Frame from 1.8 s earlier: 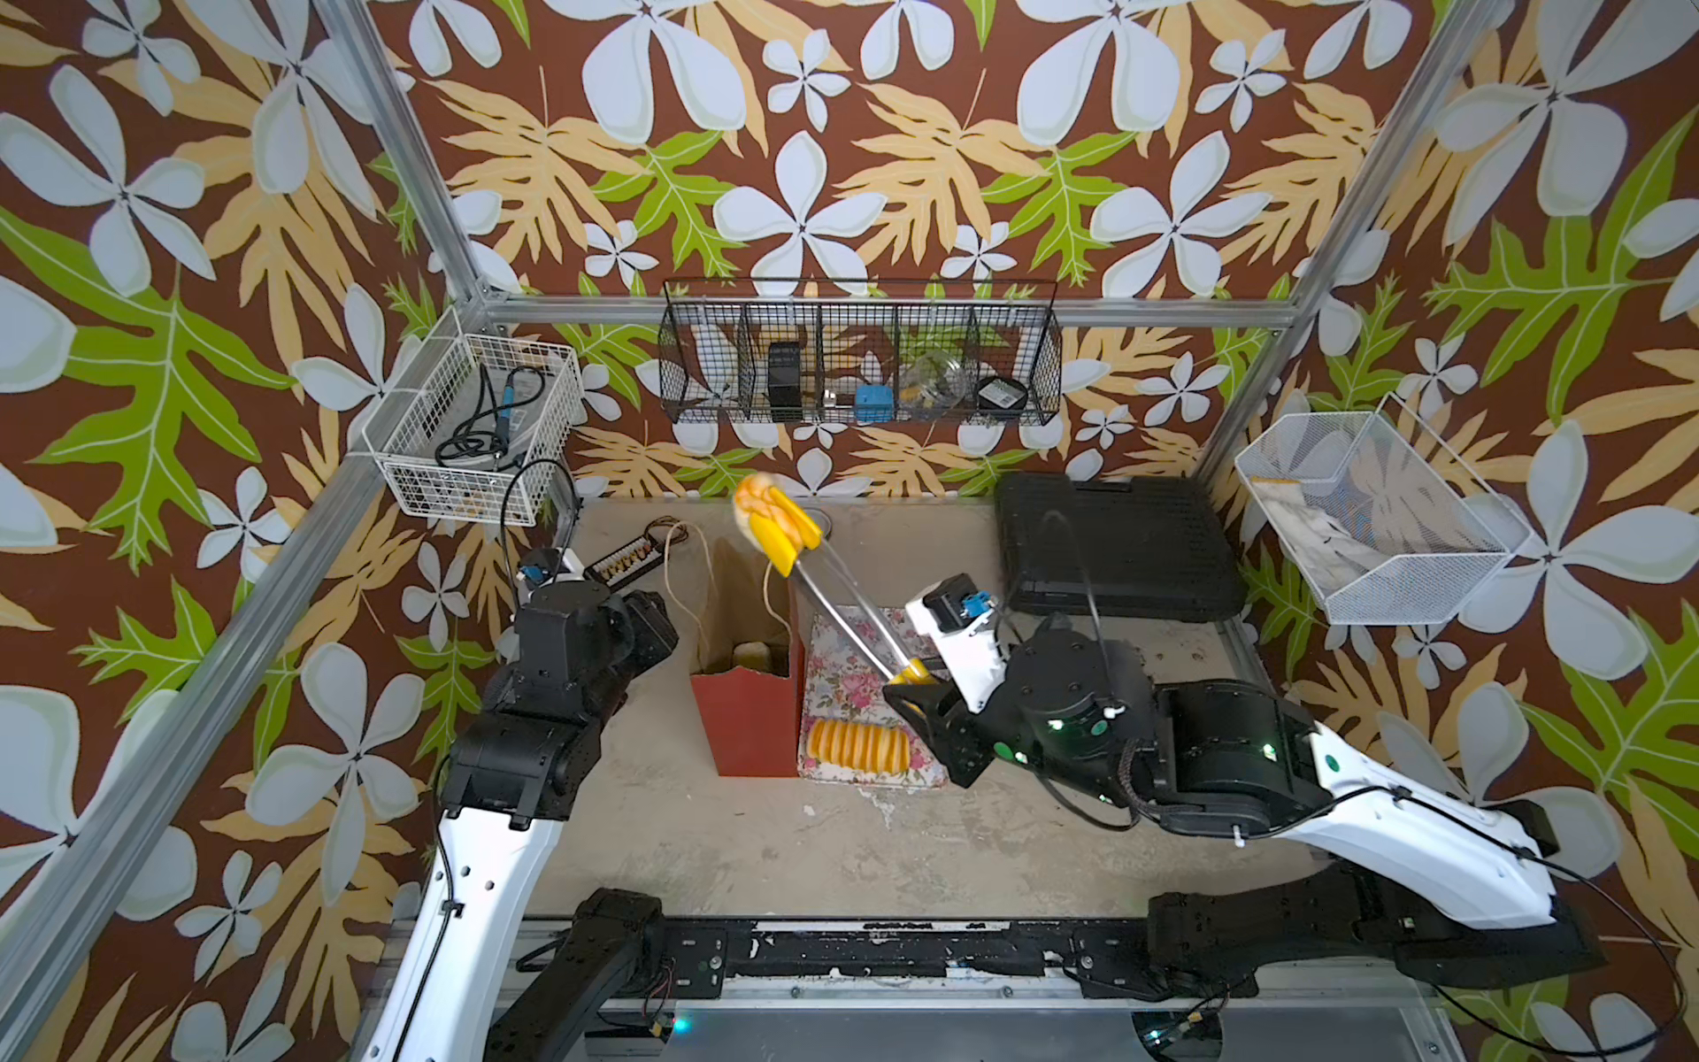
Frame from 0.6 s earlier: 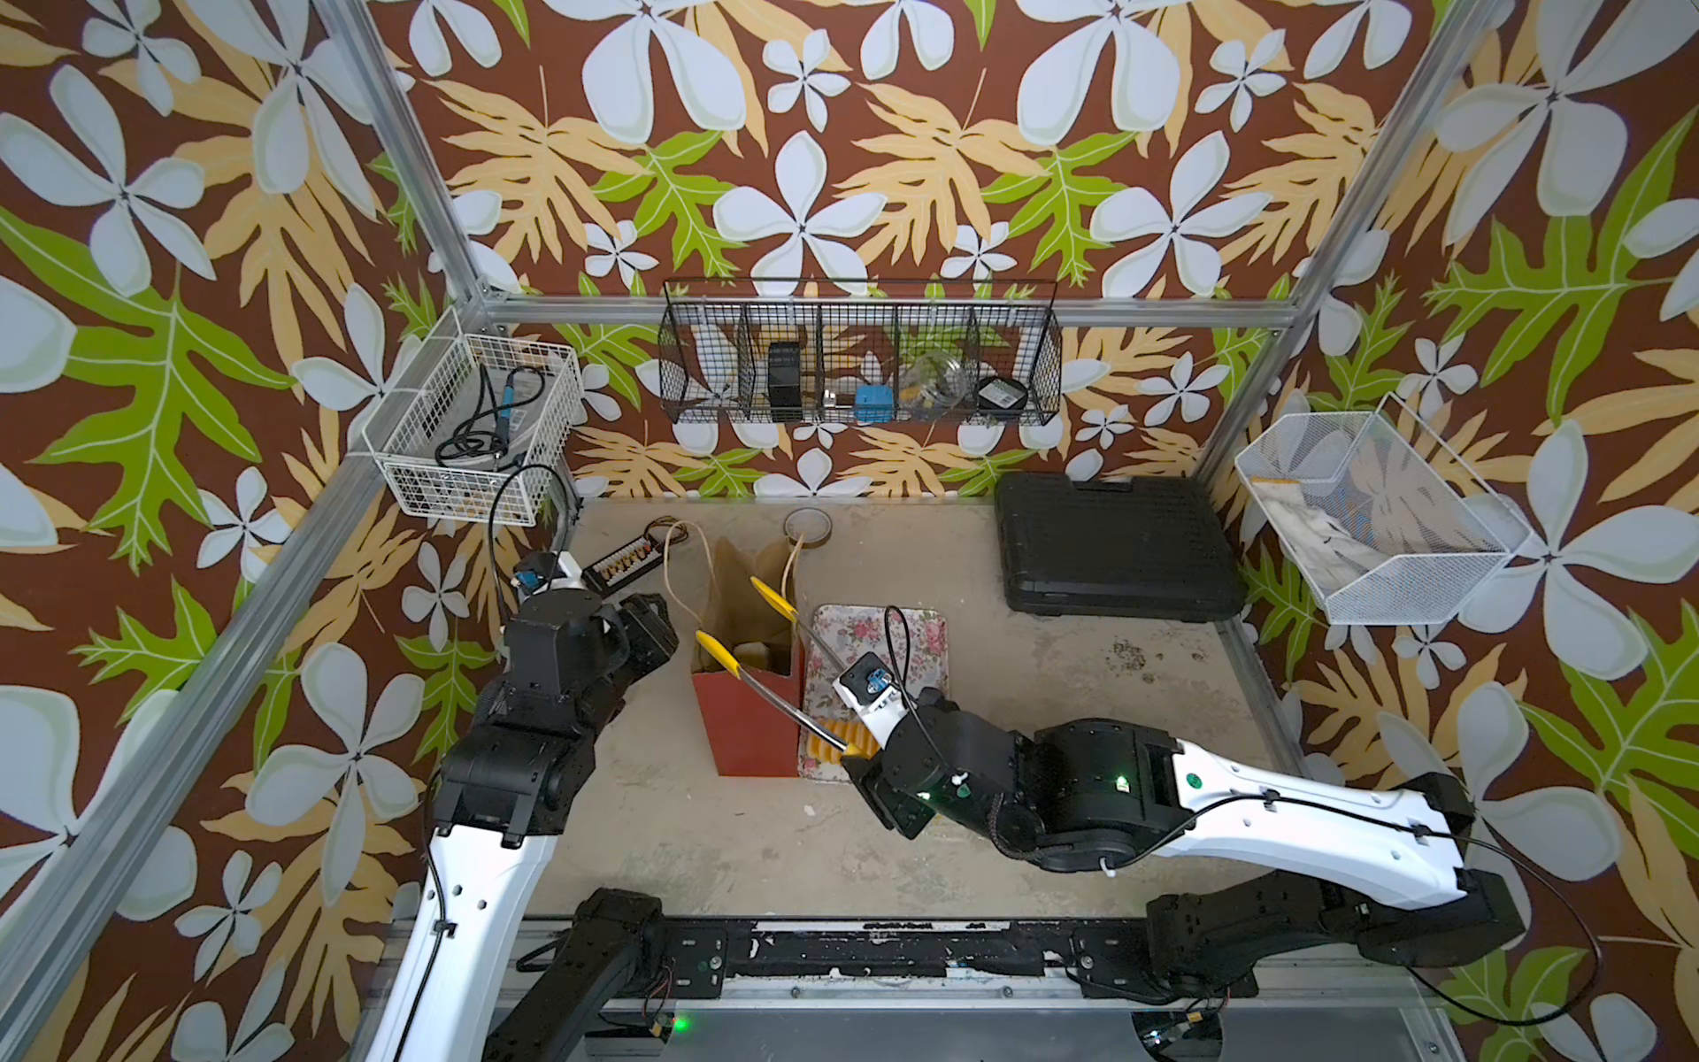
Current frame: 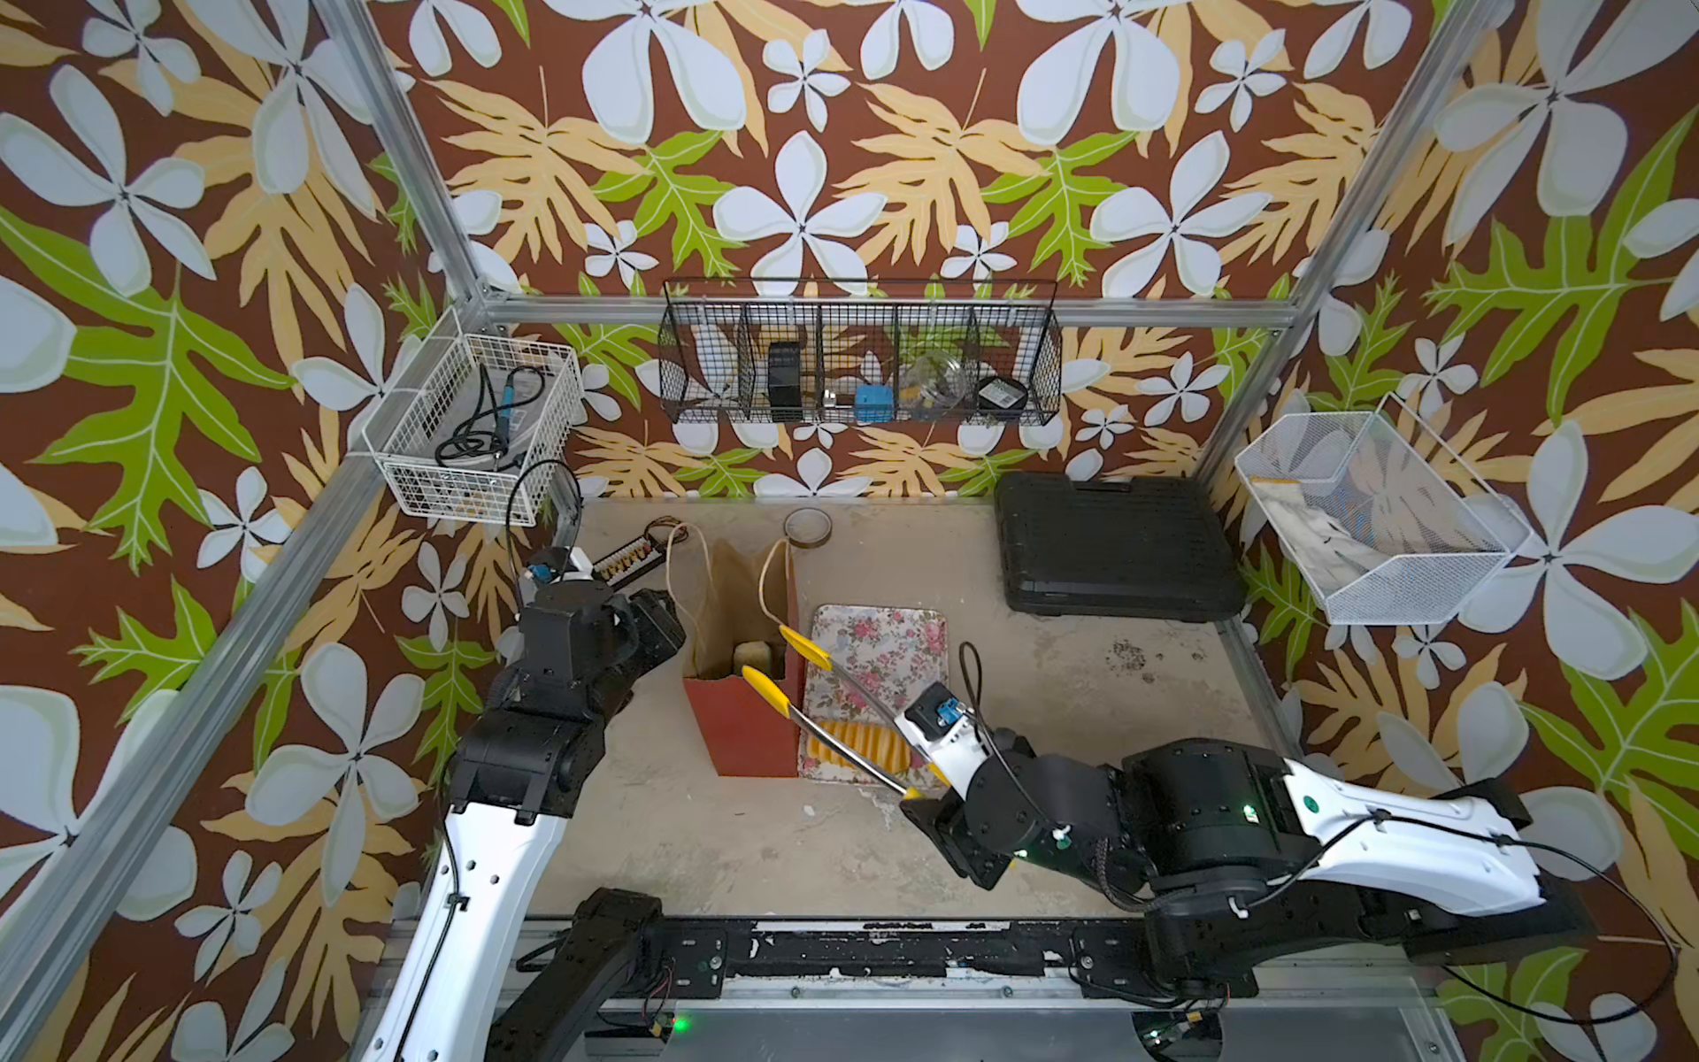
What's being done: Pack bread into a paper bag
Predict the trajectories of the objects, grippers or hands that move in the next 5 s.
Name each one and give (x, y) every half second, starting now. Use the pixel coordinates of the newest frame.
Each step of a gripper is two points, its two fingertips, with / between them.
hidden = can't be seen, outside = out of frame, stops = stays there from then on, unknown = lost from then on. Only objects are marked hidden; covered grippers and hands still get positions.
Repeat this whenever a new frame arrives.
long ridged yellow bread: (860, 746) (860, 746) (860, 746) (856, 740) (851, 736) (855, 730) (860, 701) (839, 584) (741, 500) (680, 571) (646, 584)
yellow-tipped metal tongs: (849, 725) (937, 807) (926, 793) (926, 794) (922, 792) (928, 783) (938, 758) (931, 665) (838, 587) (767, 640) (741, 651)
robot's left gripper: (632, 619)/(668, 596) (632, 612)/(668, 589) (630, 611)/(666, 588) (628, 614)/(664, 590) (625, 617)/(662, 593) (622, 617)/(659, 594) (622, 618)/(659, 595) (623, 621)/(660, 597) (620, 621)/(657, 597) (530, 625)/(569, 592) (528, 630)/(568, 596)
robot's right gripper: (904, 808)/(939, 766) (976, 868)/(1012, 832) (959, 848)/(992, 812) (953, 841)/(984, 805) (942, 849)/(972, 814) (945, 840)/(973, 807) (949, 811)/(972, 787) (962, 702)/(989, 681) (869, 653)/(896, 622) (825, 705)/(848, 674) (815, 719)/(838, 688)

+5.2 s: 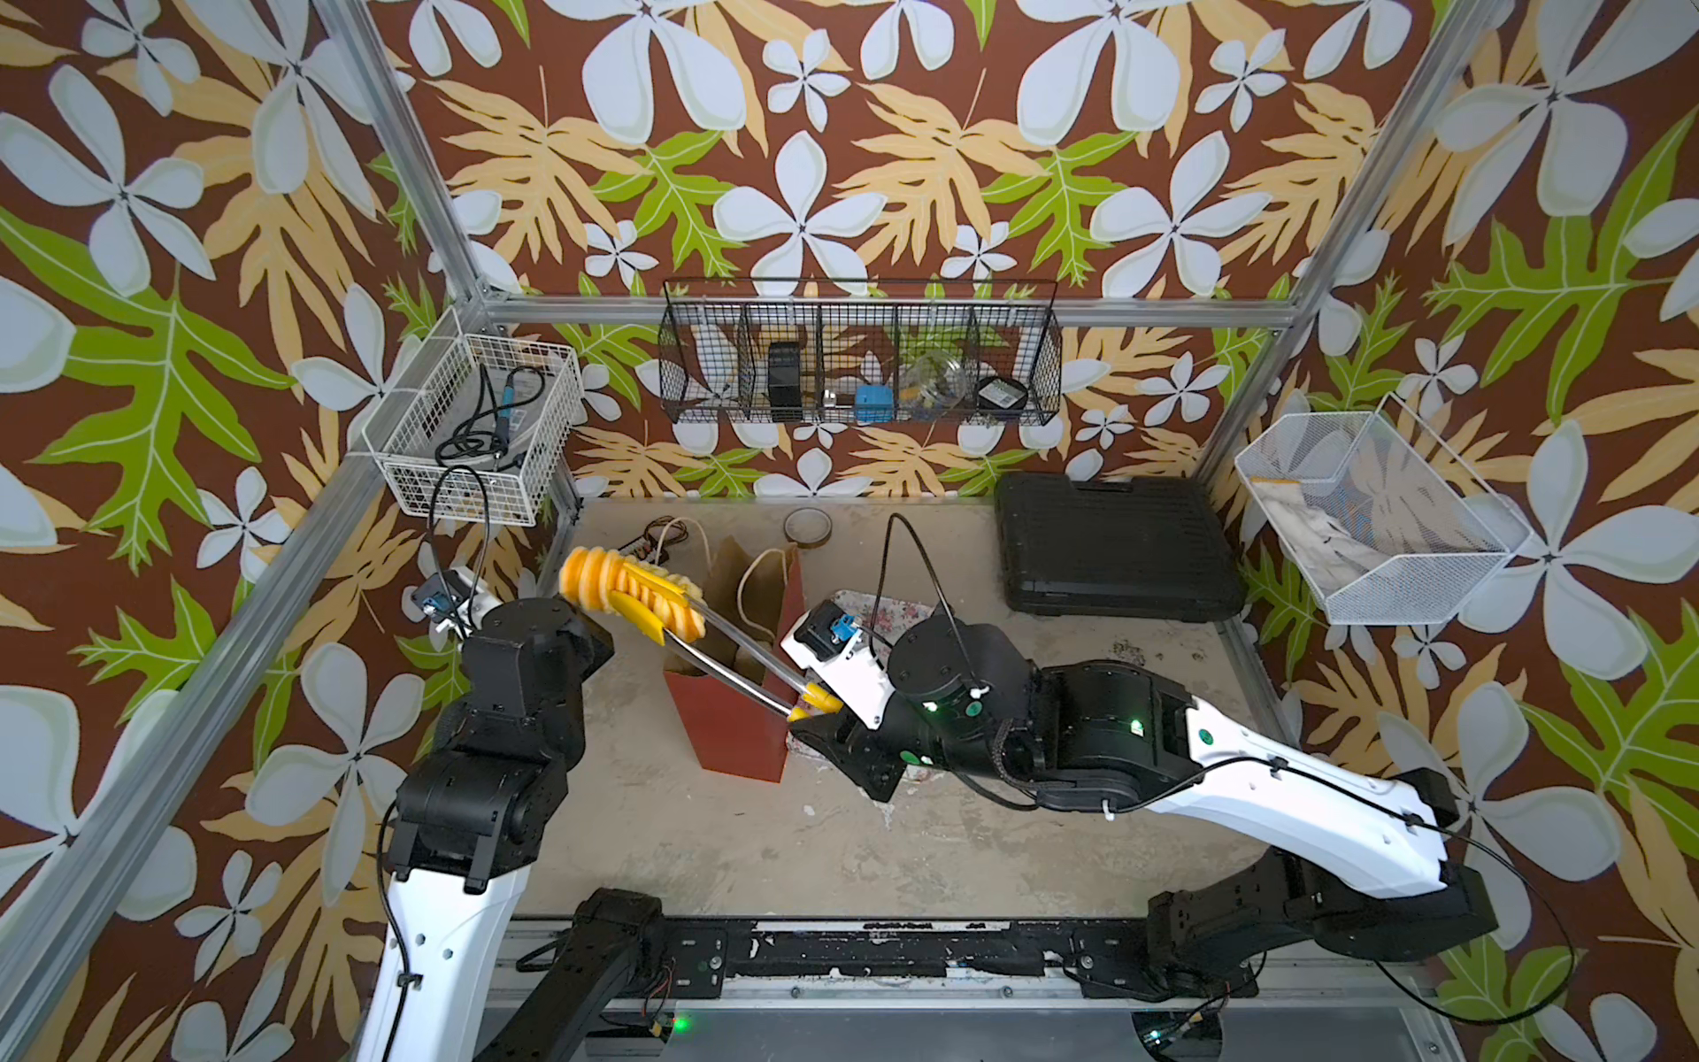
long ridged yellow bread: (632, 589) (694, 605) (730, 592) (733, 581) (740, 591) (738, 607) (731, 608) (750, 647) stops
yellow-tipped metal tongs: (730, 656) (776, 676) (807, 666) (815, 658) (818, 671) (810, 664) (812, 654) (815, 697) (840, 623) (945, 647) (988, 683)
robot's left gripper: (530, 632)/(570, 598) (527, 632)/(567, 598) (535, 633)/(575, 600) (543, 631)/(583, 599) (549, 629)/(588, 598) (548, 630)/(587, 598) (546, 630)/(586, 598) (548, 634)/(588, 603) (555, 634)/(595, 603) (574, 632)/(612, 602) (590, 633)/(628, 604)
robot's right gripper: (791, 730)/(813, 697) (820, 746)/(842, 715) (849, 731)/(873, 703) (856, 728)/(881, 700) (857, 734)/(881, 707) (852, 738)/(891, 695) (852, 715)/(878, 688) (852, 761)/(875, 732) (873, 704)/(900, 674) (972, 693)/(1005, 673) (993, 753)/(1022, 746)

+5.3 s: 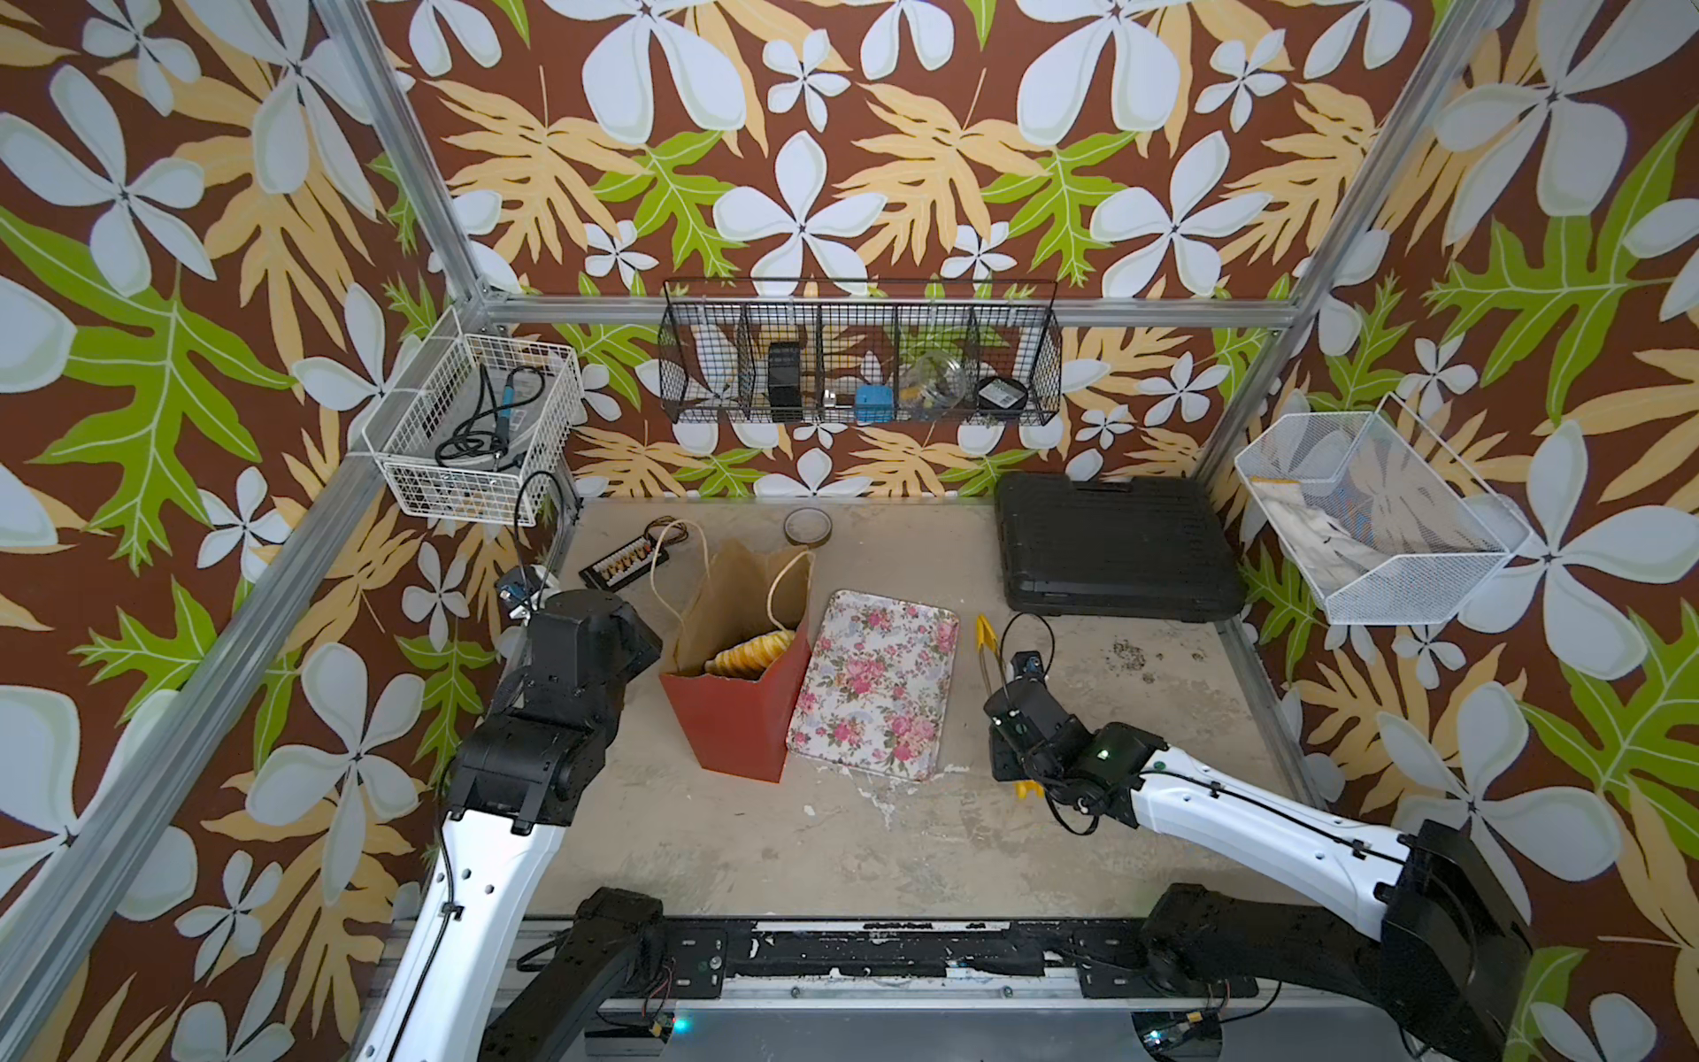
red paper bag: (735, 669) (735, 666) (735, 664) (743, 668) (752, 671) stops
robot's left gripper: (591, 638)/(630, 608) (592, 645)/(632, 614) (592, 655)/(637, 620) (599, 667)/(646, 631) (629, 611)/(704, 606) (601, 684)/(673, 663) (631, 660)/(701, 652) stops
robot's right gripper: (996, 736)/(1024, 734) (965, 742)/(1002, 739) (950, 724)/(1007, 715) (965, 679)/(1028, 668) (1023, 634)/(1100, 622) (1043, 634)/(1124, 621) (1044, 653)/(1123, 639) (1053, 669)/(1131, 674) (1101, 640)/(1173, 658) (1083, 644)/(1151, 646) (1072, 645)/(1138, 643)

